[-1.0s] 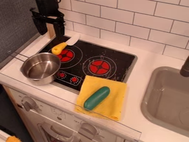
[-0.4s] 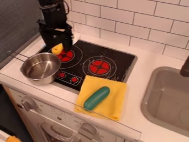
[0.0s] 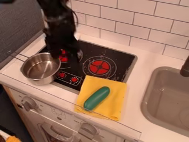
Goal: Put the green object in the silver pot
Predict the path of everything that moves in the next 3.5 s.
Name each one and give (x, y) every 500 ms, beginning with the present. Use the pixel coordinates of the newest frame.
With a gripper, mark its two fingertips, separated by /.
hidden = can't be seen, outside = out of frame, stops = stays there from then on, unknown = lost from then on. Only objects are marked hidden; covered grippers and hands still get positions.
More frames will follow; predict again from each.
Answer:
green toy cucumber: (97, 98) (97, 98) (97, 98) (96, 95) (92, 81) (62, 57) (43, 59) (39, 67)
black robot gripper: (55, 57)/(74, 62) (70, 80)/(87, 92) (80, 92)/(93, 107) (83, 94)/(94, 106) (81, 79)/(91, 90) (50, 60)/(60, 66) (33, 63)/(43, 67) (33, 58)/(49, 64)

